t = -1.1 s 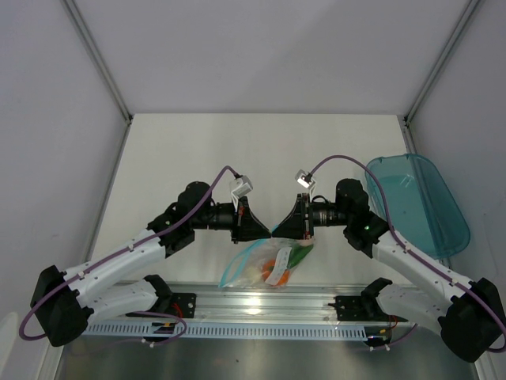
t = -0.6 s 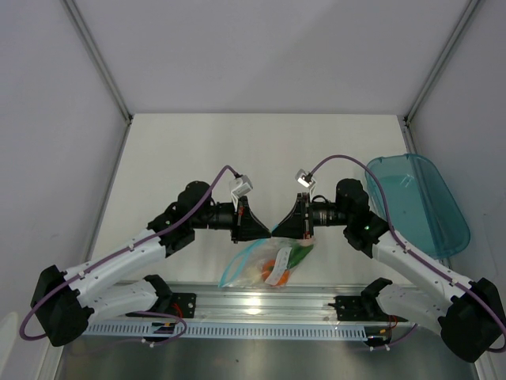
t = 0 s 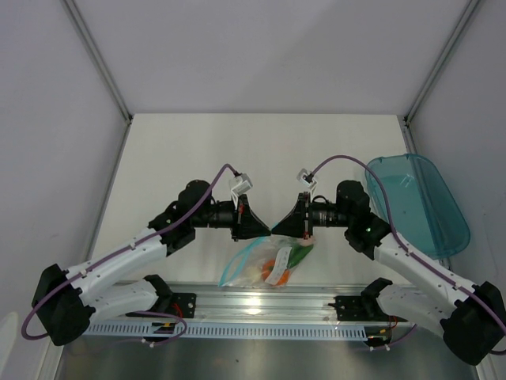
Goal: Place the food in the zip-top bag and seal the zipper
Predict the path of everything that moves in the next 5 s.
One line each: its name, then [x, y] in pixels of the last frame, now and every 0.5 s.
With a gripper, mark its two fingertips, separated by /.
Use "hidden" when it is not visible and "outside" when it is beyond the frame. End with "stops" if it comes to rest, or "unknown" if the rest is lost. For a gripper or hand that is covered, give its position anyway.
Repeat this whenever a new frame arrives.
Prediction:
clear zip-top bag of toy food: [266, 260] [267, 258] [267, 258] [266, 259] [266, 259] [267, 257] [273, 244] [274, 242] stops
robot's left gripper: [271, 232]/[271, 232] [269, 231]/[269, 231] [266, 236]/[266, 236] [266, 236]/[266, 236] [266, 236]/[266, 236] [266, 235]/[266, 235] [264, 233]/[264, 233] [254, 238]/[254, 238] [242, 244]/[242, 244] [235, 250]/[235, 250] [229, 253]/[230, 254]
robot's right gripper: [272, 229]/[272, 229] [280, 211]/[280, 211] [276, 222]/[277, 218] [269, 237]/[269, 234] [267, 233]/[267, 232] [268, 229]/[268, 229] [289, 207]/[289, 207] [295, 205]/[295, 205] stops

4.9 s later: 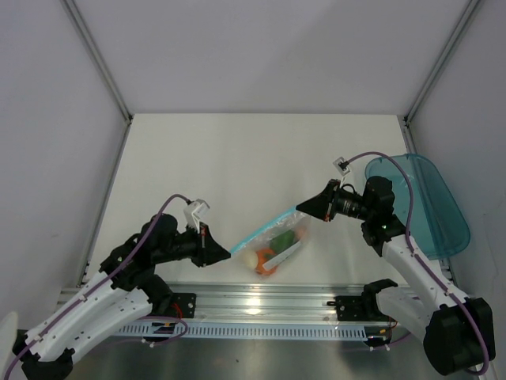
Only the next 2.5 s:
clear zip-top bag of toy food: [274, 241] [272, 225] [270, 207] [270, 193] stops
robot's left gripper: [230, 254]/[230, 254] [214, 229]/[235, 234] [196, 211]/[219, 214] [202, 218]/[224, 223] [206, 224]/[227, 229] [210, 226]/[230, 232]
robot's right gripper: [297, 206]/[297, 206] [290, 207]/[290, 207] [292, 173]/[292, 173] [288, 161]/[288, 161] [290, 166]/[299, 170] [301, 152]/[323, 157]

